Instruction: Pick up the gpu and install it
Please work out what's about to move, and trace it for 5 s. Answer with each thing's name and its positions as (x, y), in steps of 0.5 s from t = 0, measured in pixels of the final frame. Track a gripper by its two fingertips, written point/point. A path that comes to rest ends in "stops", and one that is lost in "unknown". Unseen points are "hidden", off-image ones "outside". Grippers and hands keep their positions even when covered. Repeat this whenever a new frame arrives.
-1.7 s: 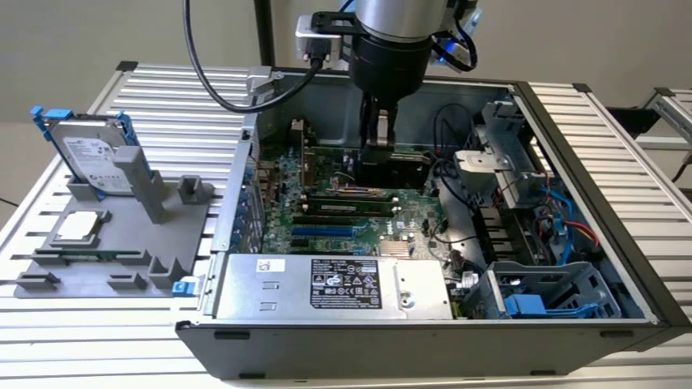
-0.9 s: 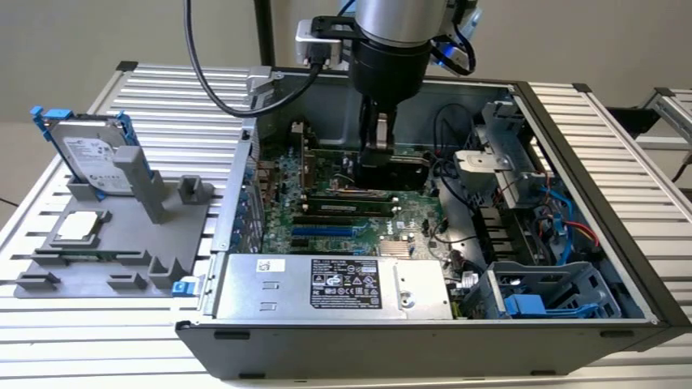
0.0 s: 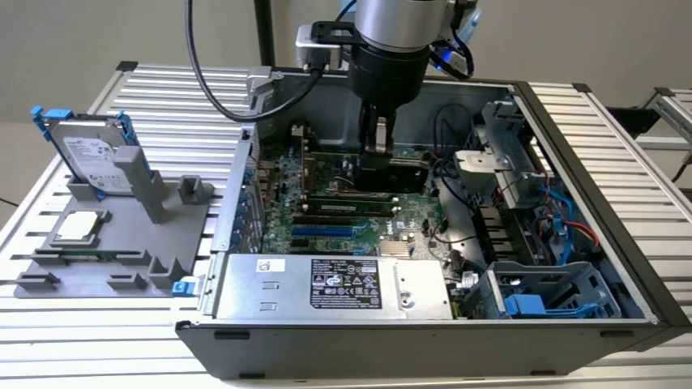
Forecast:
black graphics card: (363, 174) (363, 176) (361, 179) (359, 183) (357, 187) (355, 190) (354, 193) (353, 197) (351, 199) (349, 202) (346, 204)
gripper: (368, 170)/(368, 170) (367, 173)/(367, 173) (365, 176)/(365, 176) (363, 180)/(363, 180) (360, 183)/(360, 183) (358, 186)/(358, 186) (357, 190)/(357, 190) (356, 193)/(356, 193) (355, 196)/(355, 196) (353, 199)/(353, 199) (350, 202)/(350, 202)

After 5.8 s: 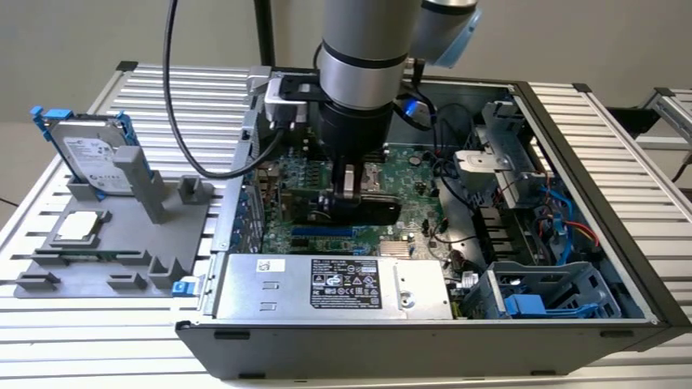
black graphics card: (341, 207) (336, 209) (332, 211) (330, 211) (327, 212) (325, 212) stops
gripper: (344, 204)/(344, 204) (340, 206)/(340, 206) (335, 208)/(335, 208) (330, 208)/(330, 208) (327, 209)/(327, 209) (326, 210)/(326, 210) stops

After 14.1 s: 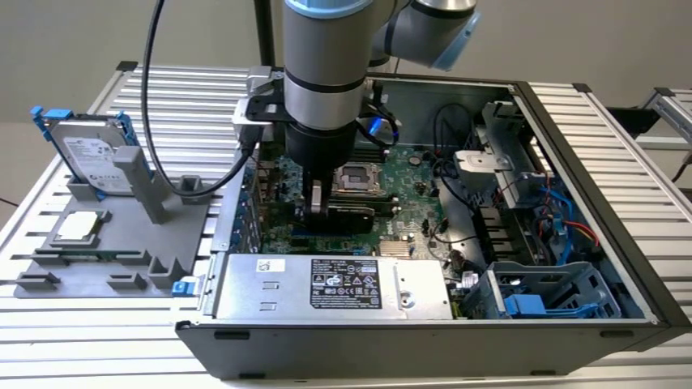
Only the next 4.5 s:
gripper: (318, 216)/(318, 216) (317, 219)/(317, 219) (317, 219)/(317, 219) (319, 190)/(316, 240) (319, 185)/(317, 235) (320, 174)/(317, 225) (318, 201)/(318, 201) stops

